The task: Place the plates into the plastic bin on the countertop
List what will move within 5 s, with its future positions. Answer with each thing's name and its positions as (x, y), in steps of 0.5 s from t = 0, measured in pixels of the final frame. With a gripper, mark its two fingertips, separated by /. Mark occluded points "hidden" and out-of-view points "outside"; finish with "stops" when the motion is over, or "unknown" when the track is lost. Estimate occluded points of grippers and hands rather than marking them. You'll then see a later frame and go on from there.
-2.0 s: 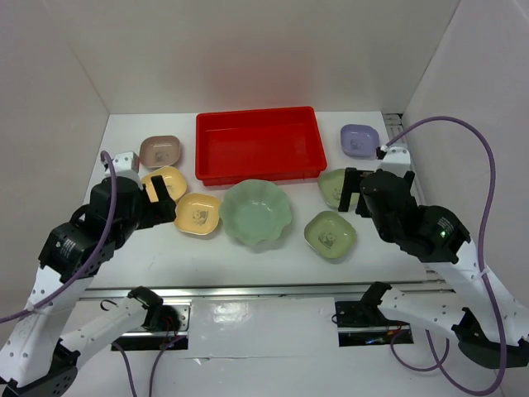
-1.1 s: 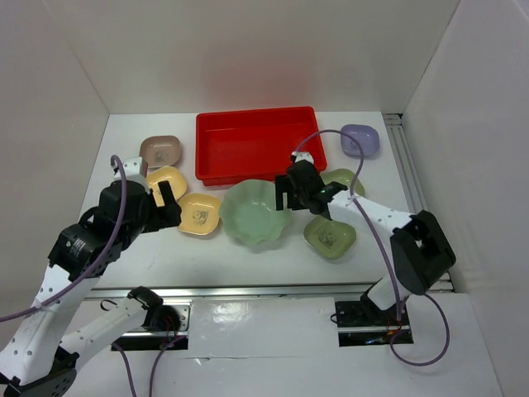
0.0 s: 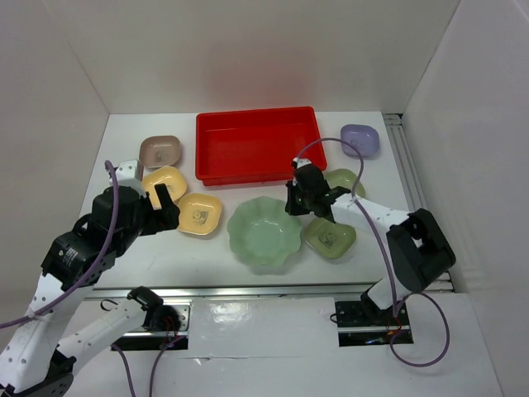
large green scalloped plate: (264, 232) (266, 195) (263, 136) (259, 136) (257, 138) stops
green square plate: (330, 235) (330, 235) (330, 235) (330, 235) (330, 235) (330, 235) (330, 235) (330, 235) (325, 239) (312, 233) (286, 170)
robot's left gripper: (147, 212)/(179, 208) (147, 212)/(179, 208) (146, 215)/(178, 211) (148, 216)/(180, 212) (153, 219)/(184, 216) (182, 224)/(209, 223) (246, 228)/(266, 232) (294, 216)/(316, 224) (302, 224)/(307, 225) (291, 231)/(291, 231) (237, 133)/(237, 133)
robot's right gripper: (287, 209)/(289, 209) (285, 181)/(285, 181) (289, 103)/(289, 103) (282, 122)/(282, 122) (274, 114)/(284, 122) (281, 96)/(301, 106) (314, 124)/(343, 133) (363, 128)/(396, 142) (359, 131)/(392, 142) stops

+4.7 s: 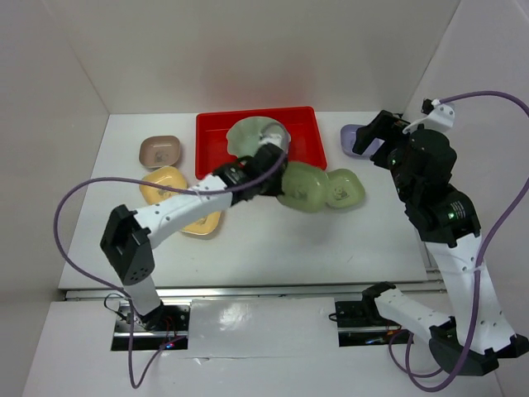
green square plate: (303, 187) (272, 155) (255, 140) (257, 143) stops
green square plate: (341, 189) (341, 189) (341, 189) (341, 189) (341, 189) (341, 188) (351, 179) (330, 145) (275, 135) (258, 139) (257, 141)
robot's left gripper: (279, 187)/(279, 187) (240, 121)/(240, 121) (234, 143)/(238, 142) (236, 146)/(258, 138) (225, 170)/(252, 166) (223, 190)/(251, 188) (218, 190)/(246, 189) (214, 191)/(242, 190) (196, 193)/(226, 190) (188, 201)/(218, 199) (185, 203)/(215, 201)
robot's right gripper: (360, 129)/(393, 141) (355, 132)/(386, 144) (345, 141)/(376, 151) (345, 156)/(373, 168) (347, 189)/(371, 200) (356, 195)/(366, 200) (374, 196)/(374, 196) (366, 160)/(366, 160) (290, 147)/(290, 147) (275, 140)/(278, 142) (271, 132)/(293, 144)

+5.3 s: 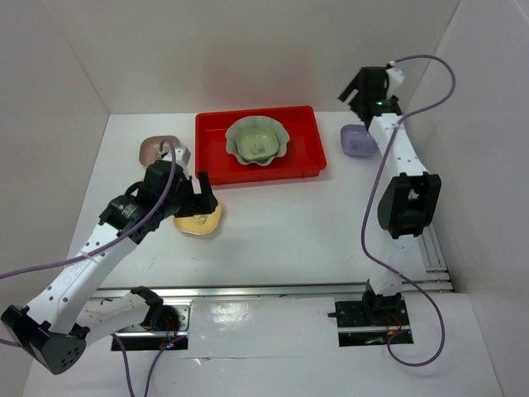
purple square plate: (360, 141) (360, 141) (360, 141) (359, 140) (356, 130) (302, 107) (265, 122) (258, 135) (257, 142) stops
robot's left gripper: (188, 204)/(216, 202) (193, 208)/(220, 207) (195, 209)/(222, 208) (195, 209)/(222, 209) (195, 210)/(222, 210) (189, 208)/(217, 207) (183, 208)/(212, 206) (185, 209)/(213, 207) (185, 210)/(214, 207) (197, 216)/(223, 211) (214, 224)/(224, 222)
robot's right gripper: (345, 99)/(367, 115) (367, 136)/(388, 148) (366, 154)/(384, 162) (377, 155)/(377, 155) (381, 145)/(381, 145) (326, 116)/(326, 116) (286, 133)/(286, 133) (279, 136)/(280, 136) (257, 124)/(279, 136) (274, 121)/(306, 126) (292, 138)/(325, 140)

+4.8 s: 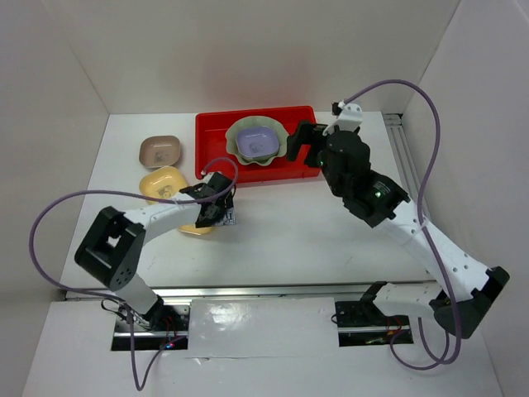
yellow square plate: (198, 213) (204, 222) (250, 200) (254, 150) (258, 129) (259, 139) stops
yellow square plate: (164, 186) (164, 186) (164, 186) (164, 186) (164, 186) (164, 186) (164, 186) (164, 186) (166, 192) (168, 179) (180, 145)
robot's left gripper: (208, 224)/(229, 222) (224, 222)/(224, 222) (275, 197)/(275, 197) (271, 136)/(271, 136) (275, 130)/(275, 130) (261, 129)/(284, 126) (178, 120)/(203, 104) (140, 212)/(158, 197) (148, 220)/(156, 212) (149, 209)/(149, 209) (160, 155)/(160, 155)
robot's right gripper: (289, 137)/(322, 140) (288, 141)/(322, 143) (309, 126)/(344, 131) (358, 112)/(391, 120) (347, 117)/(382, 123) (332, 123)/(367, 126) (314, 135)/(349, 136) (283, 165)/(314, 157) (280, 165)/(310, 156) (280, 164)/(310, 155) (296, 148)/(328, 144)

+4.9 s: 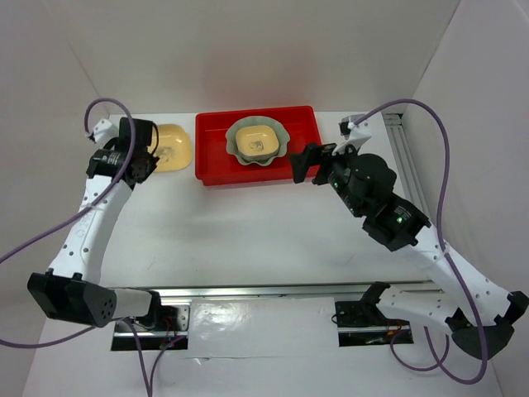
yellow square plate: (168, 148) (228, 132) (258, 129) (257, 137) stops
brown square plate: hidden (160, 151) (160, 151) (160, 151) (160, 151) (160, 151) (160, 151) (156, 147) (189, 109) (241, 119) (256, 133)
robot's left gripper: (145, 168)/(145, 168) (227, 130)/(227, 130) (237, 135)/(237, 135) (234, 146)/(246, 134) (140, 110)/(158, 90) (130, 144)/(151, 132) (129, 170)/(146, 160) (139, 158)/(139, 158) (153, 125)/(153, 125) (233, 134)/(233, 134) (240, 141)/(251, 133)
robot's right gripper: (291, 153)/(322, 148) (322, 135)/(354, 137) (320, 136)/(353, 139) (321, 139)/(354, 141) (301, 154)/(333, 151) (289, 166)/(319, 158) (288, 167)/(317, 158) (288, 166)/(318, 158) (298, 158)/(330, 156) (309, 155)/(339, 156) (315, 152)/(346, 154)

